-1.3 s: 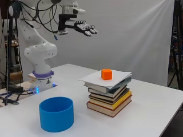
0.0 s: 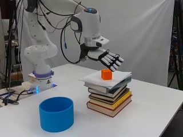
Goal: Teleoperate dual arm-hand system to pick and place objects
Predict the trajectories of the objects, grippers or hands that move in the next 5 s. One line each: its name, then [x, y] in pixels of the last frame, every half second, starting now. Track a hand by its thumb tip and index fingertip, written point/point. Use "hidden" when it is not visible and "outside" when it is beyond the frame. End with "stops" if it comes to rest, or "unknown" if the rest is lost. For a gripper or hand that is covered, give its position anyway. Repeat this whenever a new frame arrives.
orange cube: [107, 74] [107, 74] [107, 61] [97, 50] [72, 50] [54, 73] [57, 86] [56, 101] [55, 110] stops
five-fingered robot hand: [111, 62]/[123, 61] [106, 71]/[116, 71] [106, 60]/[113, 61] [95, 49]/[101, 50] [71, 47]/[75, 49] [56, 69]/[55, 75] [61, 80]/[58, 89] [67, 68]/[67, 73] [80, 43]/[84, 43] [97, 21]/[103, 15] [100, 24]/[108, 20]

